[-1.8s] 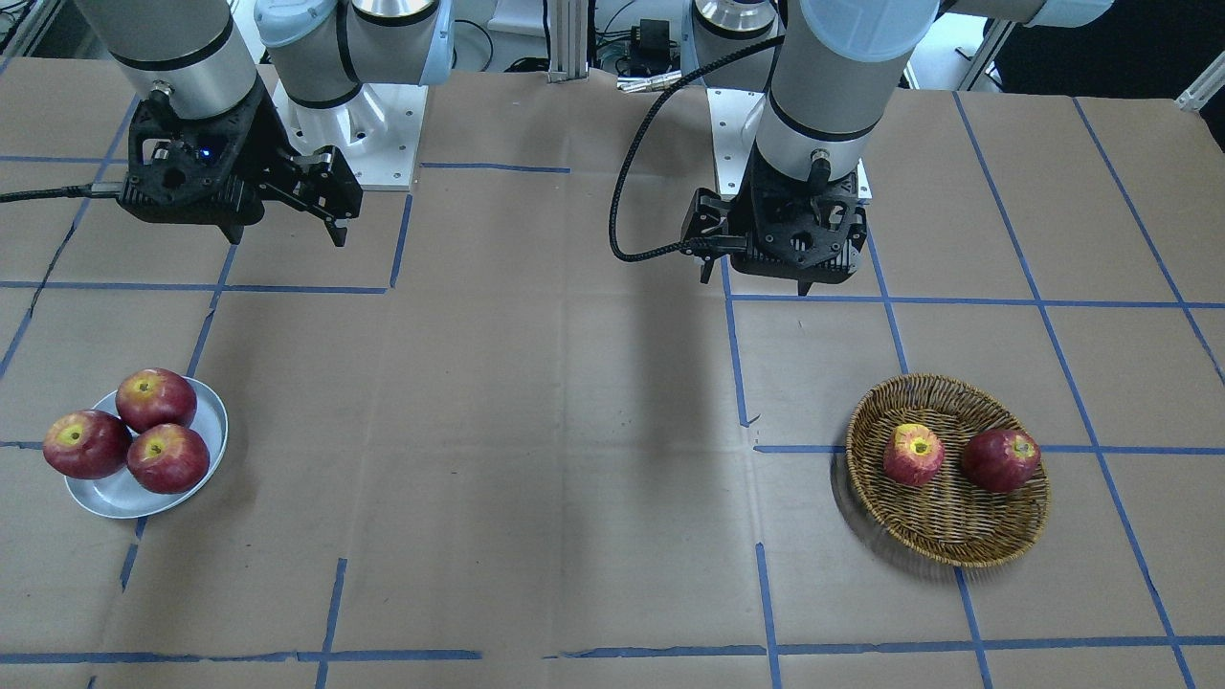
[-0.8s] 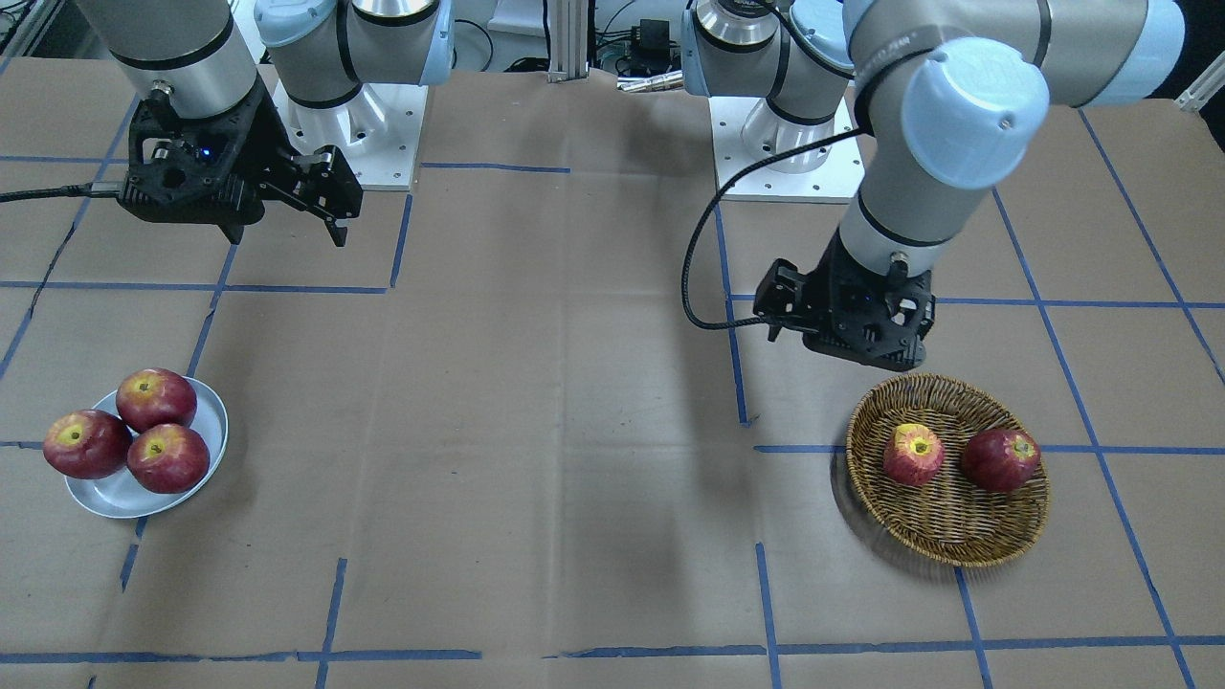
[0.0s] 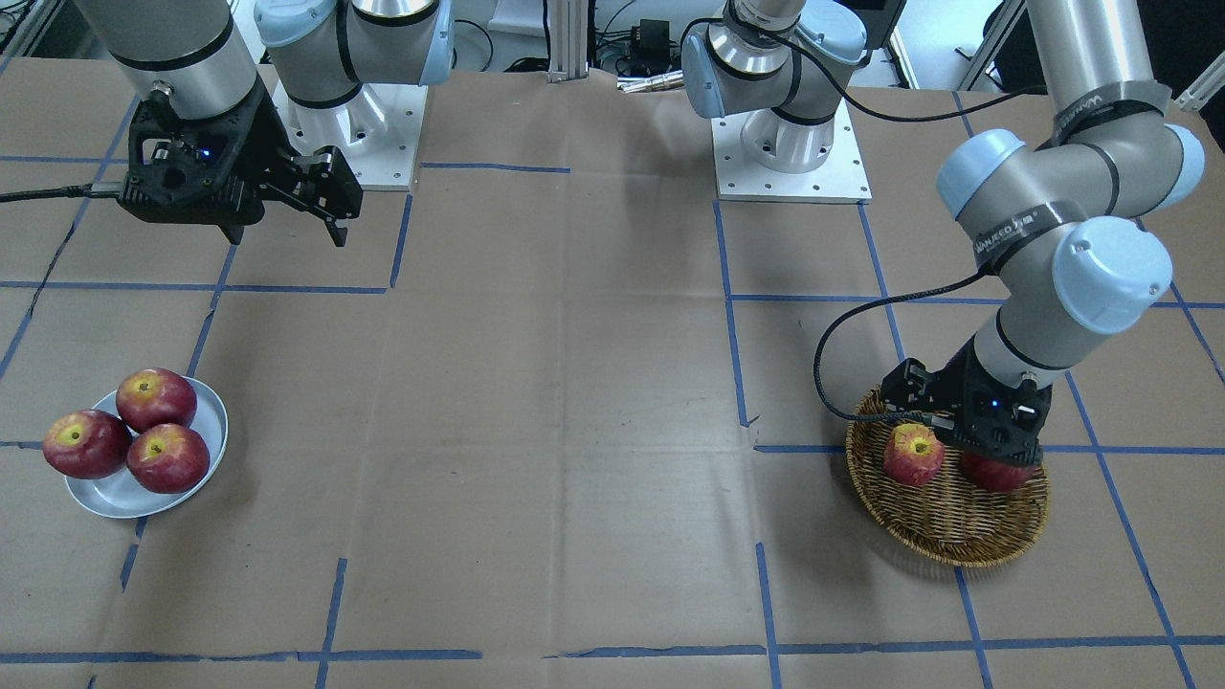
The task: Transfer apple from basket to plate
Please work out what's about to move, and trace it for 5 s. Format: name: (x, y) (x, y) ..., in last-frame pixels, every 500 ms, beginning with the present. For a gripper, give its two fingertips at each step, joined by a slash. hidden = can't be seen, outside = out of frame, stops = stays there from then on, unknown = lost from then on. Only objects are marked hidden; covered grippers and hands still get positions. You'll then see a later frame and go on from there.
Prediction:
red-yellow apple: (913, 454) (913, 454) (905, 453) (796, 447) (688, 440) (583, 435) (562, 445) stops
robot's left gripper: (966, 444)/(892, 419) (954, 465)/(886, 441) (930, 472)/(878, 453) (913, 464)/(874, 452) (742, 434)/(699, 428) (606, 448)/(567, 442) (582, 457)/(545, 451) (572, 456)/(536, 449) (587, 455)/(524, 444) (680, 415)/(600, 401) (852, 326)/(763, 313)

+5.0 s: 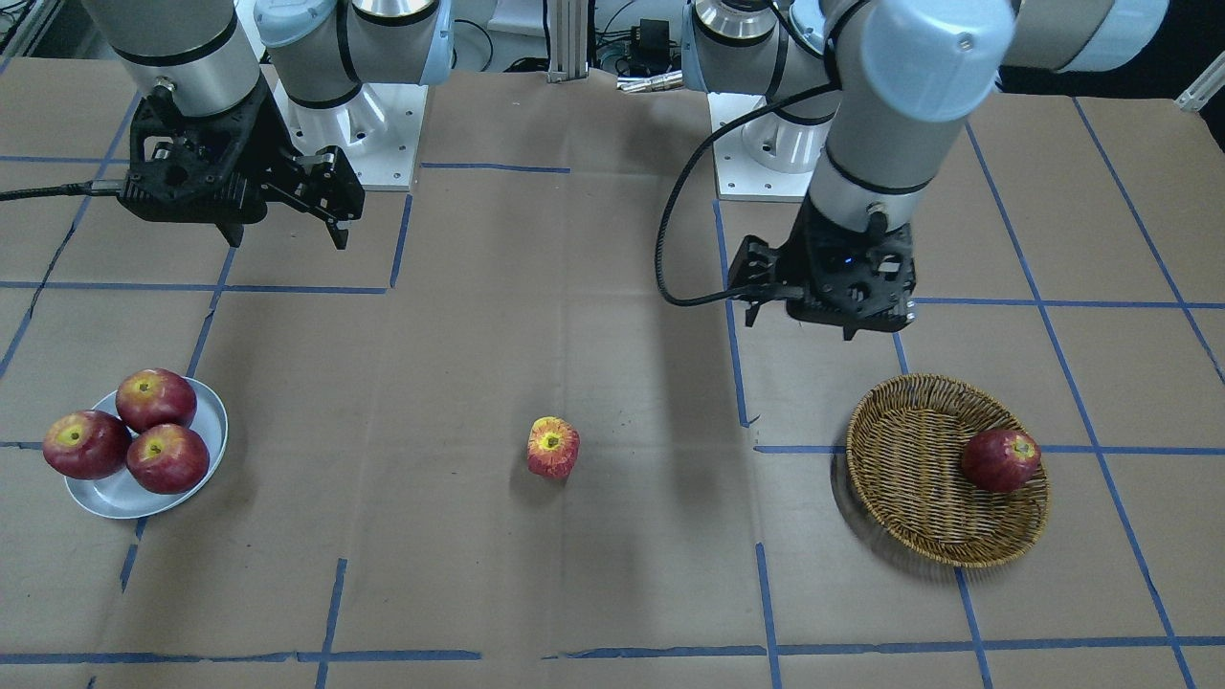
red-yellow apple: (553, 448) (553, 448) (553, 448) (553, 448) (553, 448) (553, 448) (553, 448) (484, 437) (380, 422) (261, 404) (125, 383)
robot's left gripper: (838, 333)/(750, 321) (920, 281)/(828, 271) (929, 271)/(836, 262) (939, 253)/(844, 244) (950, 236)/(854, 228) (958, 232)/(861, 224) (967, 226)/(868, 220) stops
robot's right gripper: (341, 243)/(245, 241) (391, 266)/(297, 265) (515, 311)/(426, 308) (591, 376)/(509, 373) (590, 416)/(515, 412) (586, 444)/(516, 441) (584, 452)/(521, 450) (570, 456)/(530, 455) (486, 432)/(440, 430) (270, 407)/(218, 404) (160, 389)/(110, 387)

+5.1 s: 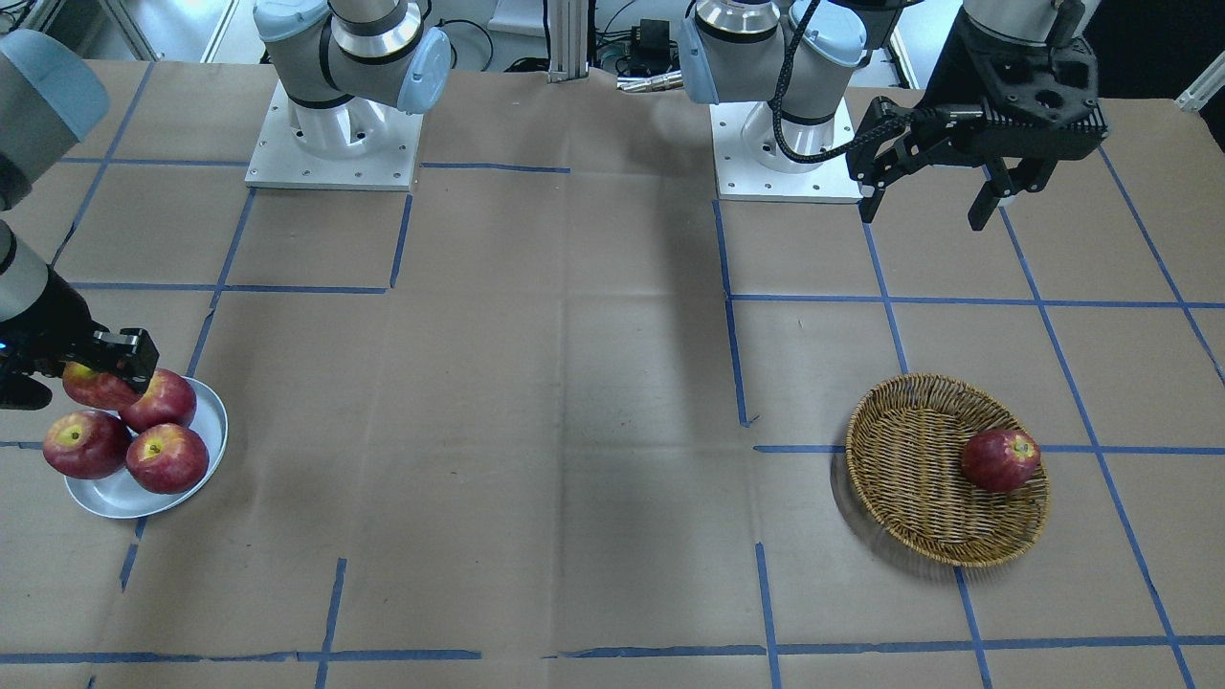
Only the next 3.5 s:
red-yellow apple: (100, 379) (96, 399) (95, 412) (99, 413) stops
robot's right gripper: (147, 387)/(98, 386) (129, 403)/(84, 403) (133, 421)/(89, 422) (139, 425)/(95, 426) (142, 418)/(65, 422) (151, 366)/(62, 370) (254, 309)/(161, 305) (340, 266)/(246, 264)

